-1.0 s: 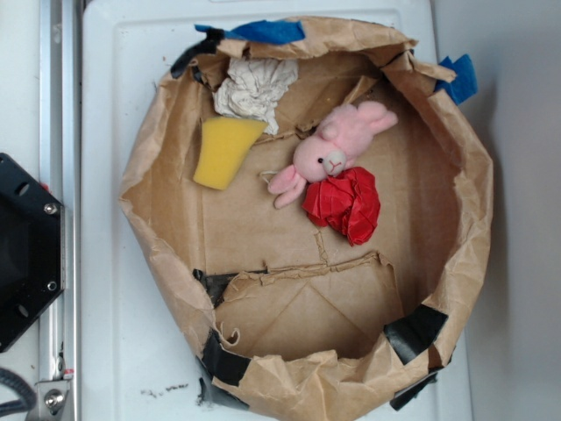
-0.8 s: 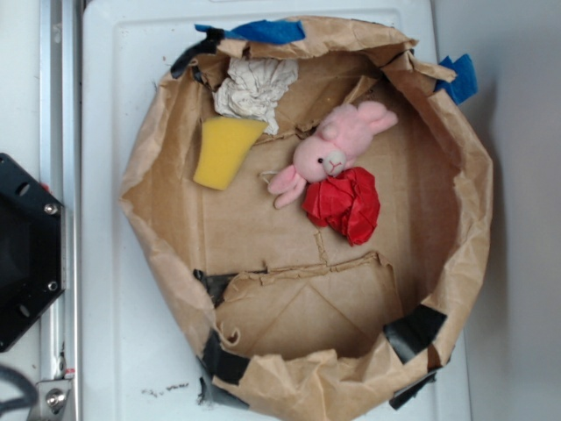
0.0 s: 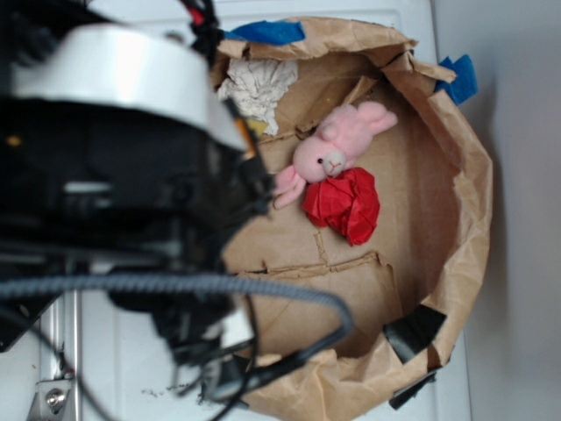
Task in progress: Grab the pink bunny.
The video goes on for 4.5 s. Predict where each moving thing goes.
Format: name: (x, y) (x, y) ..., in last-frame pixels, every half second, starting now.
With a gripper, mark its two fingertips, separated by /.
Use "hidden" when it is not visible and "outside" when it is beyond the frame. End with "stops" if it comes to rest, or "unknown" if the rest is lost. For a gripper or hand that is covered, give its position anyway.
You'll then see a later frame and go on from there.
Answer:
pink plush bunny: (333, 149) (333, 149) (333, 149) (333, 149) (333, 149) (333, 149) (333, 149) (330, 154) (325, 158) (309, 158)
red crumpled paper: (343, 205) (343, 205) (343, 205) (343, 205) (343, 205) (343, 205) (343, 205) (338, 214) (330, 218) (323, 232)
black robot gripper: (180, 145)/(206, 246) (293, 113)/(317, 199) (331, 86)/(358, 162) (332, 86)/(358, 162) (335, 88)/(362, 161) (338, 91)/(367, 156) (342, 102)/(371, 160) (342, 118)/(366, 168) (341, 137)/(352, 165) (330, 136)/(341, 164)

